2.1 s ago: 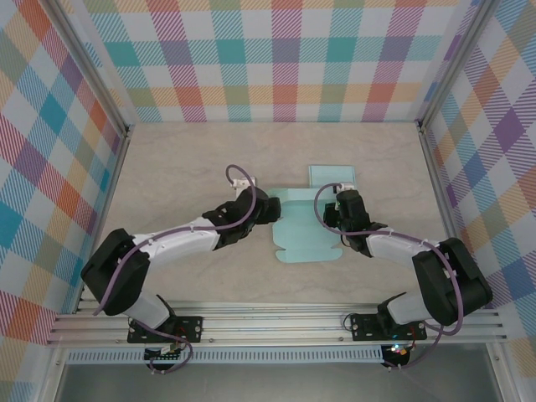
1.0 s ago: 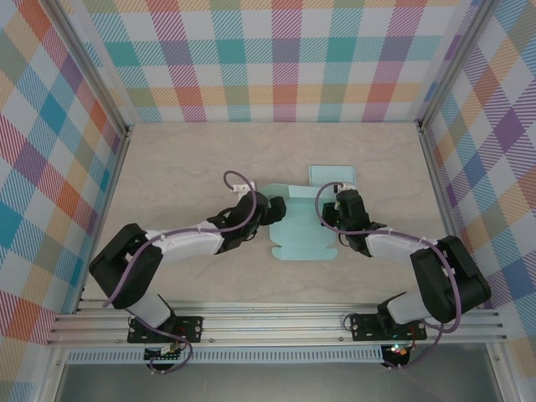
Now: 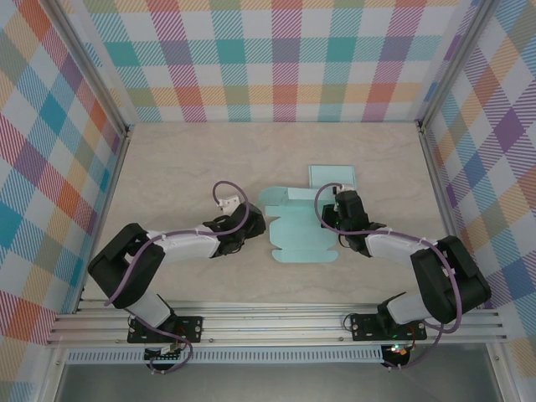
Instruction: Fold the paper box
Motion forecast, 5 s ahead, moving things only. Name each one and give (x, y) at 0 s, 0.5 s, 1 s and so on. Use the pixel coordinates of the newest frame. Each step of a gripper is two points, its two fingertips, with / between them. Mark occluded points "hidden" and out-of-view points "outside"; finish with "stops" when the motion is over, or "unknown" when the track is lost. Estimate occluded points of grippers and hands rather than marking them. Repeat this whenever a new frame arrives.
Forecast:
robot's left gripper: (231, 226)/(255, 218) (241, 221)/(265, 214) (251, 215)/(274, 208) (250, 217)/(273, 211) (226, 211)/(252, 206) (200, 195)/(224, 189) (232, 194)/(250, 193) (257, 203)/(269, 205) (265, 210)/(275, 213) (266, 208)/(275, 213) (270, 202)/(277, 207)
robot's right gripper: (326, 209)/(328, 209) (327, 209)/(328, 209) (323, 209)/(324, 209) (322, 210)/(324, 210) (321, 210)/(323, 210) (321, 209)/(323, 209) (321, 212)/(322, 212) (320, 211)/(322, 211) (318, 209)/(319, 209) stops

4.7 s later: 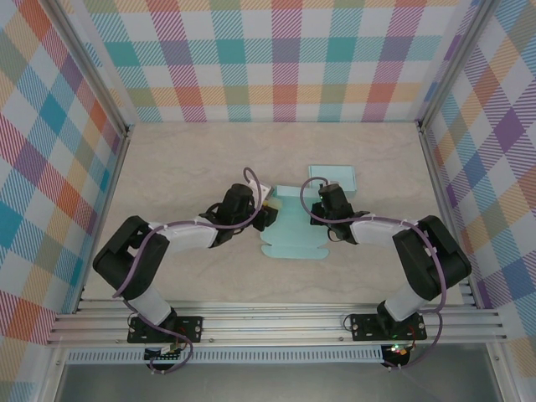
light teal paper box: (296, 223) (295, 223) (283, 221) (271, 218) (270, 220) (270, 221) (265, 221) (271, 225) (289, 243) (307, 245) (300, 226)
robot's left gripper: (267, 205)/(276, 210) (270, 201)/(277, 205) (262, 192)/(267, 193) (246, 187)/(252, 187) (247, 191)/(259, 192) (245, 188)/(258, 191) (245, 184)/(249, 184) (241, 190)/(265, 193) (227, 195)/(258, 195) (222, 196)/(253, 196) (218, 195)/(249, 195)
robot's right gripper: (316, 209)/(318, 209) (314, 210)/(316, 210) (306, 211)/(308, 211) (295, 211)/(296, 211) (294, 211)/(295, 212) (293, 212)/(295, 213) (290, 213)/(292, 214) (295, 215)/(296, 215) (310, 225)/(312, 225) (320, 229)/(322, 229) (320, 223)/(321, 222)

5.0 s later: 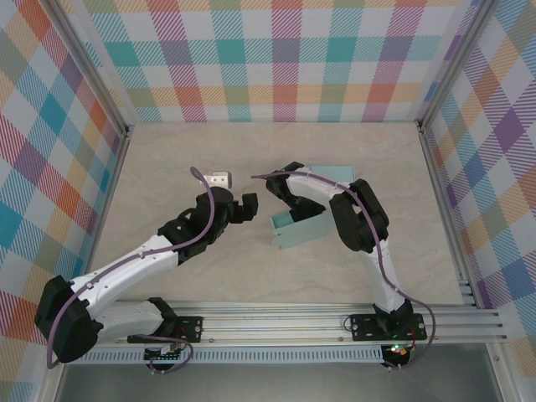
light teal paper box: (300, 226) (296, 227) (295, 227) (295, 227) (295, 229) (299, 224) (306, 214) stops
robot's left gripper: (218, 195)/(249, 195) (210, 198)/(238, 196) (226, 199)/(245, 199) (246, 204)/(257, 204) (253, 217)/(261, 217) (270, 235)/(277, 235) (293, 244)/(301, 245) (252, 186)/(270, 194) (272, 179)/(282, 193) (282, 179)/(287, 192) (286, 188)/(288, 195)
robot's right gripper: (319, 223)/(321, 222) (307, 212)/(323, 204) (318, 183)/(340, 180) (346, 243)/(355, 246) (325, 247)/(330, 250) (310, 210)/(313, 212) (307, 178)/(310, 180) (345, 187)/(361, 191) (339, 213)/(358, 214) (329, 217)/(346, 217) (329, 218)/(343, 217)

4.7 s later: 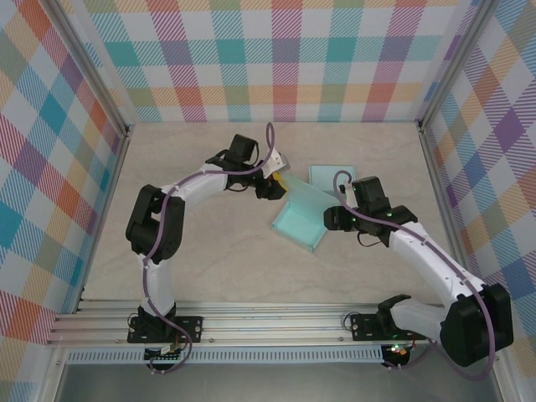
light teal paper box: (305, 214) (303, 213) (302, 212) (299, 209) (295, 205) (292, 202) (291, 200) (290, 202) (290, 208) stops
robot's left gripper: (284, 182)/(288, 192) (286, 189)/(288, 194) (289, 194)/(289, 196) (274, 186)/(280, 192) (273, 190)/(274, 191) (271, 189)/(271, 189) (266, 190)/(266, 190) (268, 196)/(268, 196) (268, 208)/(268, 208) (266, 212)/(271, 213) (252, 214)/(272, 216)
robot's right gripper: (327, 218)/(344, 217) (332, 217)/(343, 216) (327, 213)/(333, 212) (327, 209)/(329, 209) (325, 210)/(326, 209) (315, 200)/(316, 200) (305, 195)/(306, 195) (307, 199)/(308, 199) (310, 214)/(311, 214) (313, 221)/(313, 221) (312, 221)/(313, 221)

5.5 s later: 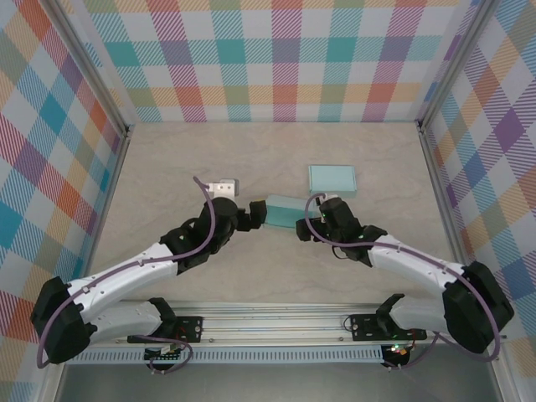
robot's left gripper: (229, 200)/(259, 202) (231, 175)/(263, 179) (245, 189)/(269, 194) (244, 212)/(264, 214) (249, 212)/(265, 213) (253, 207)/(266, 208) (250, 212)/(263, 211) (258, 211)/(270, 209) (261, 208)/(262, 208) (259, 206)/(259, 206) (250, 204)/(261, 203)
robot's right gripper: (301, 224)/(327, 221) (308, 189)/(338, 192) (300, 203)/(325, 206) (304, 221)/(327, 225) (303, 223)/(323, 227) (305, 213)/(326, 219) (303, 217)/(322, 225) (303, 217)/(321, 225) (301, 216)/(316, 225) (295, 211)/(306, 220) (293, 209)/(299, 215)

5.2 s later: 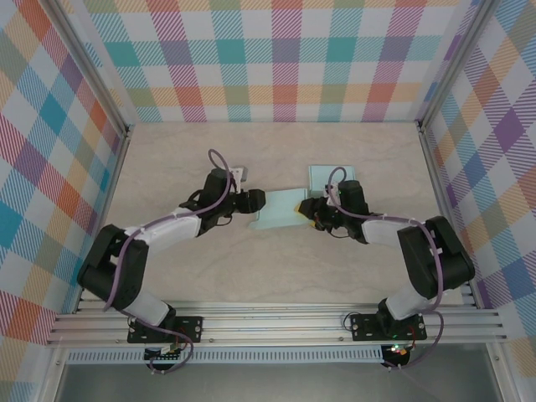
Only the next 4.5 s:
light teal paper box: (282, 209) (294, 217) (292, 224) (289, 224) (280, 226) stops
robot's left gripper: (248, 196)/(263, 196) (279, 217)/(289, 240) (282, 216)/(288, 238) (283, 224)/(284, 236) (269, 231)/(271, 243) (268, 220)/(271, 240) (269, 205)/(274, 227) (261, 200)/(272, 219) (261, 200)/(270, 214) (262, 201)/(270, 213)
robot's right gripper: (297, 209)/(302, 215) (308, 218)/(311, 227) (308, 223)/(311, 233) (308, 224)/(312, 235) (319, 205)/(332, 223) (326, 207)/(344, 217) (314, 209)/(333, 209) (304, 210)/(321, 206) (298, 212)/(312, 207) (302, 212)/(308, 210)

